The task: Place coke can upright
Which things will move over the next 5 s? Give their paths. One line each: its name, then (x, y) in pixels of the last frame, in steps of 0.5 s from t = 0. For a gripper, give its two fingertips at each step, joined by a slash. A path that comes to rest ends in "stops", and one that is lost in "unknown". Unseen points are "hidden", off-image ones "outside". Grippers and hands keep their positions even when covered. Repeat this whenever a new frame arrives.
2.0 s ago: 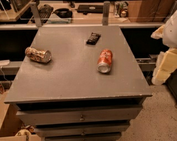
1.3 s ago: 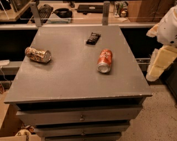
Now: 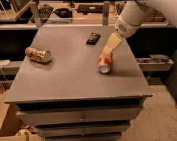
red coke can: (105, 61) (105, 61) (105, 61) (105, 61) (105, 61) (105, 61) (105, 61) (105, 61) (105, 61) (108, 61) (110, 56)
robot gripper: (103, 55)/(125, 36) (99, 54)/(128, 39) (97, 53)/(130, 41) (96, 51)/(130, 42) (96, 49)/(132, 44) (96, 46)/(133, 46) (97, 48)/(134, 51) (94, 52)/(130, 56) (93, 56)/(124, 60) (99, 58)/(119, 60) (102, 54)/(118, 55)

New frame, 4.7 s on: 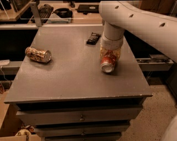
red coke can: (109, 61) (110, 54) (113, 44) (111, 39) (106, 37) (102, 36) (101, 36) (97, 37) (94, 41) (92, 46) (92, 50)
robot gripper: (101, 59)/(118, 60) (102, 52)/(118, 52) (104, 43)/(120, 41) (101, 37)/(116, 34) (96, 33)/(109, 30) (92, 32)/(104, 29) (90, 32)/(101, 27) (87, 32)/(96, 27) (84, 38)/(93, 30) (83, 44)/(92, 34) (84, 48)/(93, 39)

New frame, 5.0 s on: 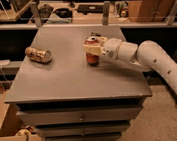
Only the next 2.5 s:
robot gripper: (84, 48)/(93, 39) (84, 51)/(93, 41) (84, 56)/(96, 42) (86, 59)/(103, 40) (97, 58)/(116, 36) (117, 52)/(139, 27)

